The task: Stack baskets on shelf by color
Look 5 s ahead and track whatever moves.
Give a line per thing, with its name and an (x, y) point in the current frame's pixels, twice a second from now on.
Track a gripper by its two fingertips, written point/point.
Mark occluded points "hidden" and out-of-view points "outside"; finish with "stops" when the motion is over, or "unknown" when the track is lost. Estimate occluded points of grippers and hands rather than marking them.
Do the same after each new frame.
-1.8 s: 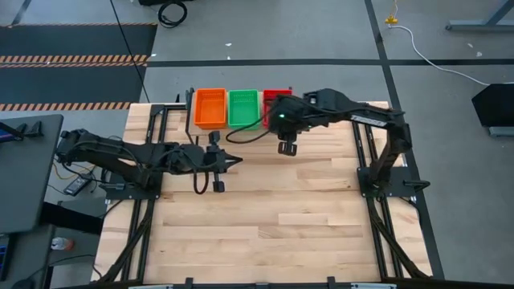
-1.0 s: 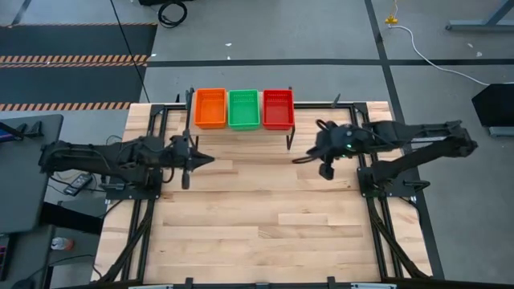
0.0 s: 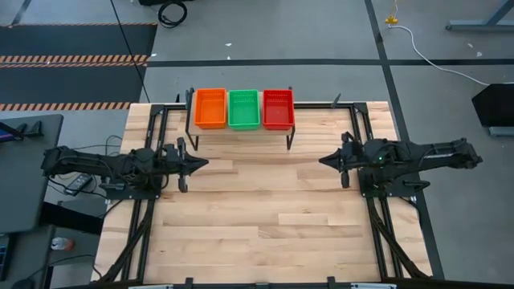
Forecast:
robot's left gripper: (209, 161)/(209, 161) (208, 167)/(208, 167) (207, 171)/(207, 171) (206, 169)/(206, 170) (206, 169)/(206, 170) (206, 166)/(206, 167) (201, 168)/(201, 168) (196, 168)/(196, 168) (199, 167)/(199, 168) stops
robot's right gripper: (318, 161)/(318, 160) (320, 166)/(320, 166) (323, 165)/(323, 164) (323, 165)/(323, 165) (323, 164)/(323, 164) (323, 164)/(323, 164) (324, 165)/(324, 164) (324, 167)/(323, 166) (324, 168)/(324, 167) (325, 172)/(325, 172) (321, 171)/(321, 171)

